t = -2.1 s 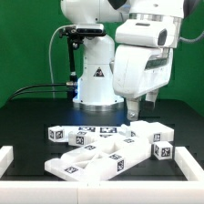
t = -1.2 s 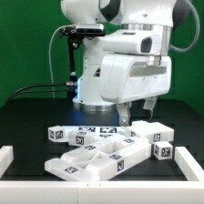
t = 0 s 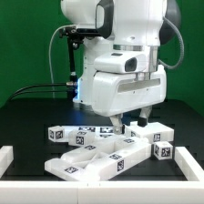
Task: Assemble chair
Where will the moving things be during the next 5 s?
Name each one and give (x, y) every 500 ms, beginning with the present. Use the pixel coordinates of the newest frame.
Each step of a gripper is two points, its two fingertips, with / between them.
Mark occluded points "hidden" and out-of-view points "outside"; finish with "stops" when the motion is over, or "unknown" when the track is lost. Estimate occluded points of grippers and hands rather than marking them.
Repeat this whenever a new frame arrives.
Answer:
white cube nut with tags: (163, 150) (163, 150) (163, 150) (163, 150) (163, 150) (164, 150) (161, 134) (124, 111) (108, 107) (79, 113) (51, 124)
gripper: (120, 133)/(140, 126) (118, 133)/(143, 127) (151, 132)/(172, 126) (155, 140)/(176, 134) (157, 153)/(177, 145) (160, 154)/(173, 149) (161, 141)/(170, 138) (114, 110)/(123, 107) (111, 110)/(120, 107) (60, 119)/(69, 114) (58, 123)/(66, 118)

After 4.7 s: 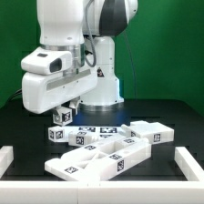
white cube nut with tags: (62, 116) (43, 128) (32, 136) stops
white threaded chair leg: (84, 139) (84, 139) (84, 139) (84, 139) (84, 139) (84, 139) (84, 139) (84, 139) (84, 139) (84, 139) (79, 138)
white threaded chair leg: (131, 145) (131, 145) (131, 145) (131, 145) (131, 145) (131, 145) (131, 145) (131, 145) (131, 145) (131, 145) (125, 146)
gripper: (60, 120)/(69, 116) (40, 133)/(47, 128) (30, 141)/(37, 136) (28, 139)/(42, 130) (57, 129)/(82, 122) (55, 131)/(79, 123) (60, 133)/(90, 128) (64, 133)/(95, 132) (76, 143)/(103, 147) (83, 148)/(109, 153) (90, 149)/(101, 151)

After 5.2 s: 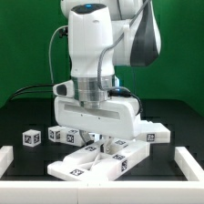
white chair back frame: (100, 160) (85, 158) (71, 156) (65, 155) (77, 153) (74, 154) (75, 154) (73, 155) (61, 155) (59, 155) (59, 156)
white threaded chair leg: (75, 137) (75, 137) (74, 137) (74, 137) (75, 136) (82, 134) (85, 133) (86, 134) (88, 134) stops
white threaded chair leg: (122, 147) (126, 149) (130, 152) (134, 156) (140, 158) stops
gripper: (92, 150)/(102, 152) (91, 150)/(100, 153) (77, 147)/(78, 151) (85, 147)/(81, 151) (101, 143)/(92, 147) (96, 148)/(84, 152) (97, 150)/(84, 153) (95, 152)/(82, 155) (85, 153)/(71, 155) (83, 153)/(69, 155) (83, 155)/(69, 156)

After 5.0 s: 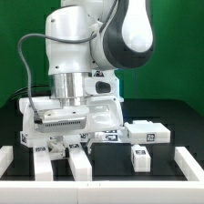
white threaded chair leg: (141, 158) (141, 158) (141, 158) (141, 158) (141, 158) (141, 158) (141, 158) (141, 158) (141, 158) (125, 140) (114, 128)
gripper: (83, 155)/(69, 156) (90, 155)/(60, 159) (101, 144)/(75, 149) (104, 144)/(86, 150) (115, 147)/(123, 153) (123, 146)/(148, 150) (128, 149)/(161, 148) (125, 160)/(158, 159) (129, 161)/(154, 161) (115, 137)/(127, 138) (111, 131)/(122, 132)

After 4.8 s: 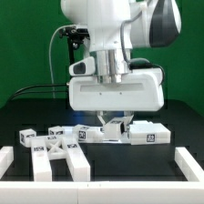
white threaded chair leg: (115, 128) (113, 127) (112, 129) (116, 139) (115, 142) (117, 142) (119, 142) stops
gripper: (111, 131)/(122, 132) (107, 129)/(119, 129) (107, 129)/(118, 129) (105, 142)/(117, 143) (106, 142)/(128, 143) (128, 124)/(154, 122) (134, 122)/(159, 119) (133, 122)/(157, 119) (133, 122)/(157, 120) (129, 124)/(153, 123) (133, 122)/(158, 121)

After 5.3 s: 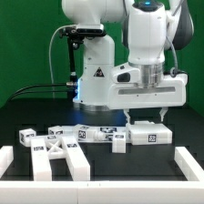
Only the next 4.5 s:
white chair seat: (149, 133) (149, 133) (148, 133) (148, 132) (153, 127) (158, 122) (161, 125) (159, 130) (161, 138) (161, 140)
gripper: (133, 122)/(158, 121) (131, 125)/(155, 124) (134, 125)/(153, 124) (137, 125)/(150, 124) (143, 114)/(157, 113) (144, 111)/(158, 110) (149, 114)/(164, 113) (138, 121)/(155, 120) (136, 130)/(149, 124) (134, 140)/(138, 131)

